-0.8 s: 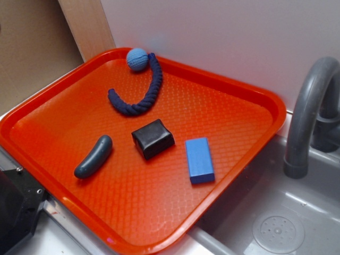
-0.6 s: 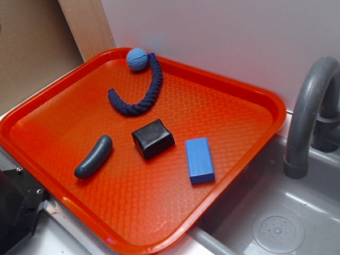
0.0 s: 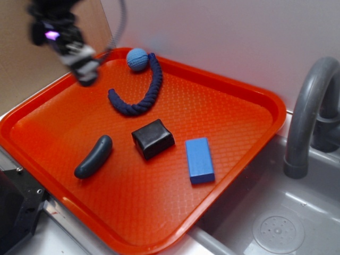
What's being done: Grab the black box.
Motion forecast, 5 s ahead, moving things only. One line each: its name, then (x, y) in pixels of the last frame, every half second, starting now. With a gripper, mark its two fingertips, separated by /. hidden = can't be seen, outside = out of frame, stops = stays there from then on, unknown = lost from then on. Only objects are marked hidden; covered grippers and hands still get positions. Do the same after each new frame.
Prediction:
black box: (153, 139) (156, 139) (170, 139) (183, 138) (180, 150) (160, 164) (157, 164) (157, 164) (157, 164) (158, 165) (137, 180)
blue rectangular block: (200, 160) (200, 161) (202, 162) (204, 163) (208, 165) stops
robot's right gripper: (68, 49)/(88, 73) (134, 102)/(149, 125) (134, 102)/(150, 124) (168, 125)/(183, 151) (181, 146)/(193, 175) (133, 132)/(139, 165) (153, 123)/(143, 163) (182, 145)/(146, 179) (182, 145)/(145, 179) (190, 165)/(150, 193) (172, 192)/(126, 216)

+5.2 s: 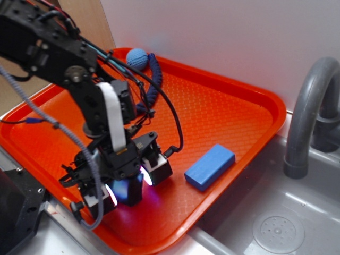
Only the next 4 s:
black box: (126, 186) (127, 185) hidden (112, 163) (110, 163) (110, 163) (110, 163) (135, 91) (150, 47)
robot's right gripper: (155, 208)/(105, 231) (153, 227)/(111, 244) (145, 198)/(125, 209) (147, 141)/(133, 158) (139, 147)/(134, 187) (127, 164)/(127, 205) (121, 173)/(117, 200) (146, 104)/(137, 126) (183, 52)/(174, 74)

